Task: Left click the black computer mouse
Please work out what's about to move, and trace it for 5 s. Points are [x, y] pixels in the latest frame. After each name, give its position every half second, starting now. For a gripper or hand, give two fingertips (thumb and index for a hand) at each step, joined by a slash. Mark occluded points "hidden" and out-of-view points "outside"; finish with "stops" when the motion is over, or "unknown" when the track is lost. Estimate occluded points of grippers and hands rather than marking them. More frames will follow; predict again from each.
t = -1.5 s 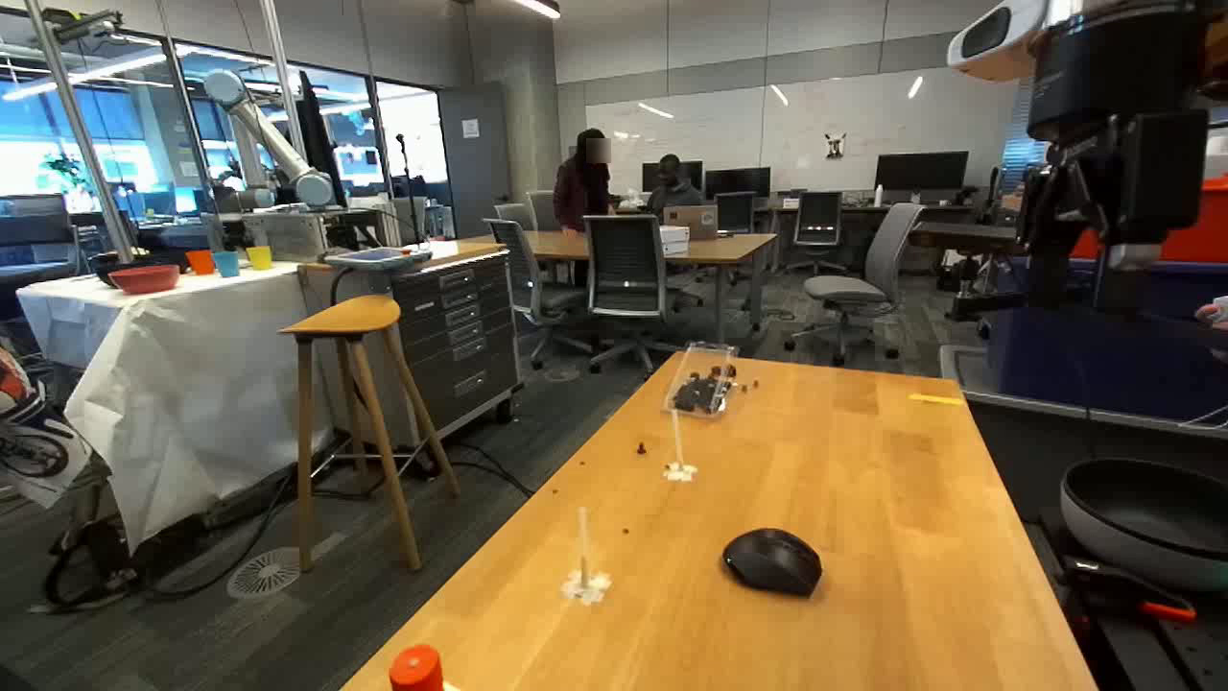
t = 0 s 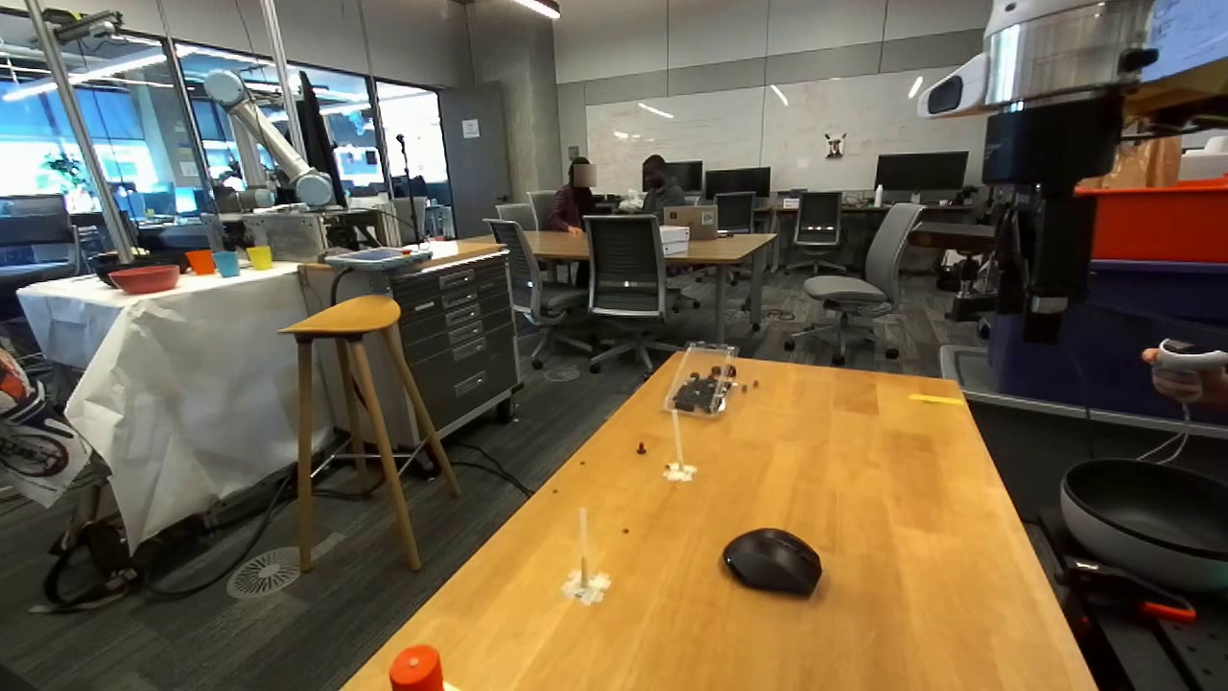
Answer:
white VR controller: [1186, 369] [1171, 390] [1151, 414] [1130, 438] [1128, 456] [1124, 467] [1119, 472] hidden hidden [1144, 395] [1161, 364]
human hand: [1174, 353]/[1145, 355] [1164, 380]/[1124, 382] [1143, 406]/[1103, 407] [1122, 432]/[1082, 432] [1122, 451]/[1080, 452] [1121, 459]/[1078, 463] outside outside outside [1140, 388]/[1098, 392] [1153, 358]/[1110, 363]
gripper: [1011, 313]/[1037, 342] [960, 349]/[962, 382] [903, 403]/[901, 425] [849, 452]/[849, 452] [814, 492]/[814, 492] [803, 520]/[803, 520] [802, 533]/[802, 534] [808, 538]/[808, 538] [813, 545]/[813, 546] [806, 539]/[806, 539] [799, 486]/[799, 487]

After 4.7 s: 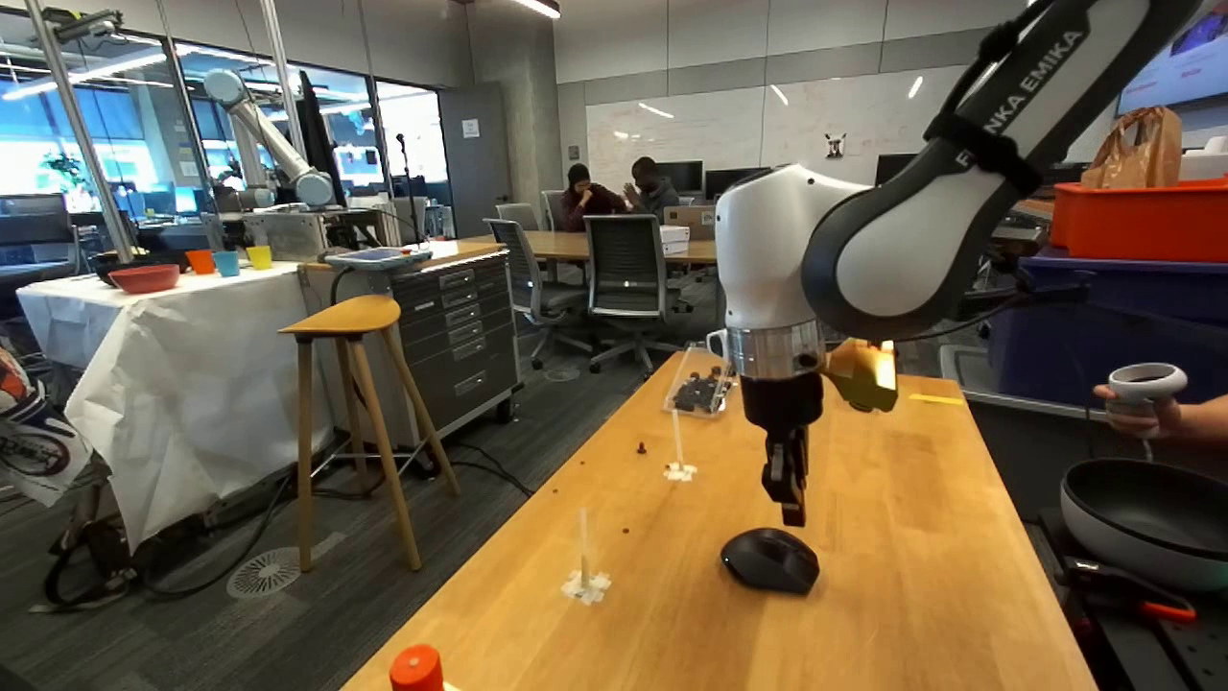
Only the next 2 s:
white VR controller: [1144, 395] [1176, 336] [1188, 315] [1190, 316] [1192, 299]
human hand: [1140, 388]/[1098, 392] [1165, 332]/[1121, 338] [1178, 307]/[1136, 309] [1180, 308]/[1138, 311] [1184, 298]/[1144, 307]
gripper: [795, 521]/[795, 522] [820, 445]/[819, 446] [840, 351]/[840, 353] [844, 311]/[844, 311] [855, 307]/[858, 316]

